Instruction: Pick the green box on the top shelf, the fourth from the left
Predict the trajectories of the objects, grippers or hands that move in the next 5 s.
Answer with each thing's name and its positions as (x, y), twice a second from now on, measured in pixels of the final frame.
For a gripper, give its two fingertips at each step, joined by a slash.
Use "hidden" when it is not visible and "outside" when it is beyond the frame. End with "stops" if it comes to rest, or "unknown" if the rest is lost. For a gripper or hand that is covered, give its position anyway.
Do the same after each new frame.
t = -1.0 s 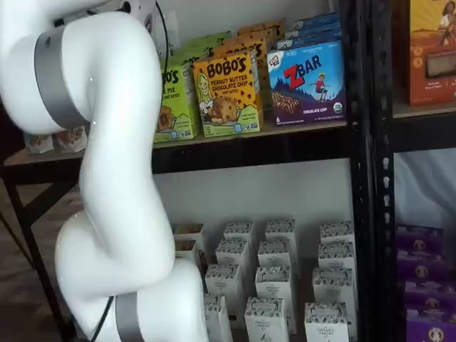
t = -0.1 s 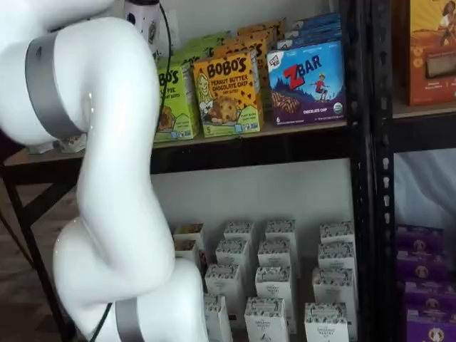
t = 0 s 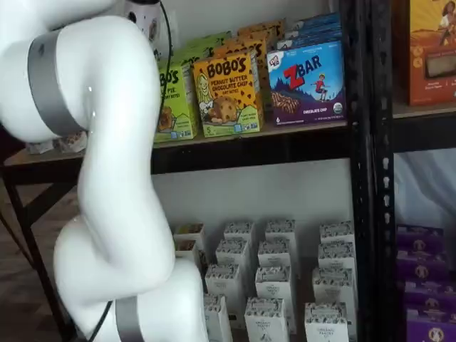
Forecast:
robot gripper: (145, 81)/(151, 84) (146, 63)/(152, 68) (149, 61)/(155, 66) (152, 68)/(158, 73) (154, 73)/(160, 77) (155, 78)/(161, 81) (157, 81)/(162, 82) stops

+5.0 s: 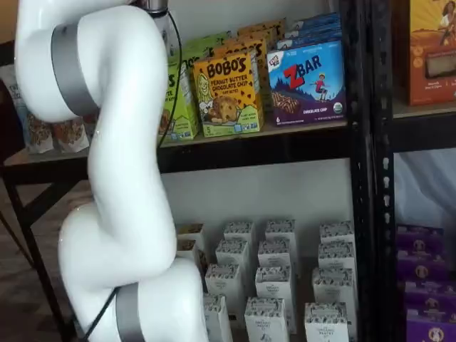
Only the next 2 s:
green Bobo's box: (167, 103) (167, 102) (168, 100) (167, 98) (160, 95)
robot gripper: (157, 83)/(162, 83) (157, 82)/(162, 83) (157, 81)/(162, 81) (155, 78)/(160, 79) (148, 73)/(153, 74)

